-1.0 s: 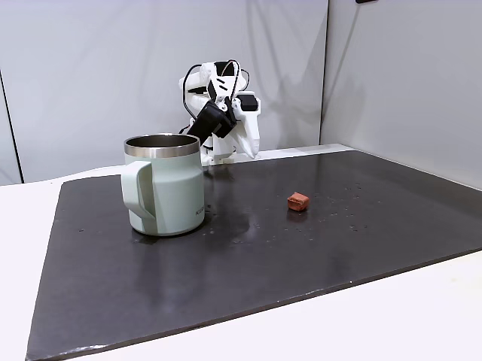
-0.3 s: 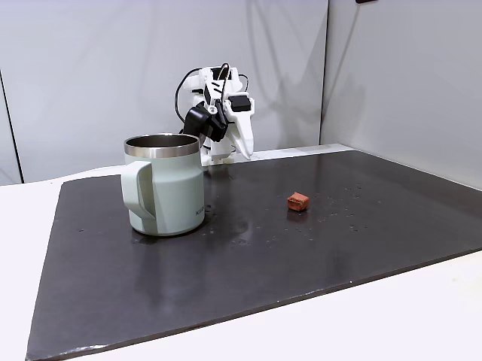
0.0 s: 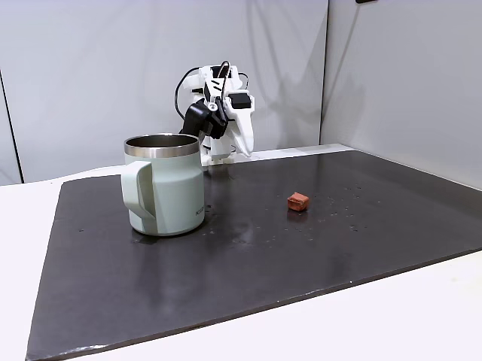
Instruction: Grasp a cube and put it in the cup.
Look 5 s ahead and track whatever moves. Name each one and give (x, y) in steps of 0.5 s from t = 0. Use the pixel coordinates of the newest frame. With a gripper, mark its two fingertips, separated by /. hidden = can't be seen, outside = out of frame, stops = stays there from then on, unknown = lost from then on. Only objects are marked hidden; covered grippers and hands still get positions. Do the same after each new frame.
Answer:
small red-brown cube: (298, 202) (298, 202) (298, 202) (298, 202) (298, 202) (298, 202) (298, 202) (298, 202) (297, 202) (279, 171) (249, 120)
gripper: (247, 154)/(247, 154) (265, 120)/(265, 120) (275, 133)/(275, 133) (297, 156)/(297, 156) (300, 161)/(311, 160) (293, 173)/(313, 175) (291, 194)/(310, 198) (292, 213)/(311, 219) (293, 214)/(299, 216) (294, 187)/(299, 188) (277, 105)/(280, 102)

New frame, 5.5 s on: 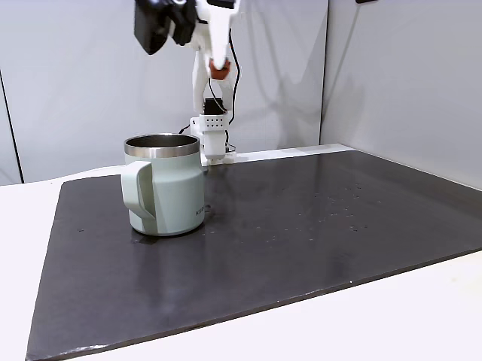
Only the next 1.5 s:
small red-brown cube: (219, 68) (155, 112) (161, 120) hidden
gripper: (211, 81)/(213, 77) (142, 121)/(141, 119) (145, 131)/(145, 130) (145, 131)/(147, 125)

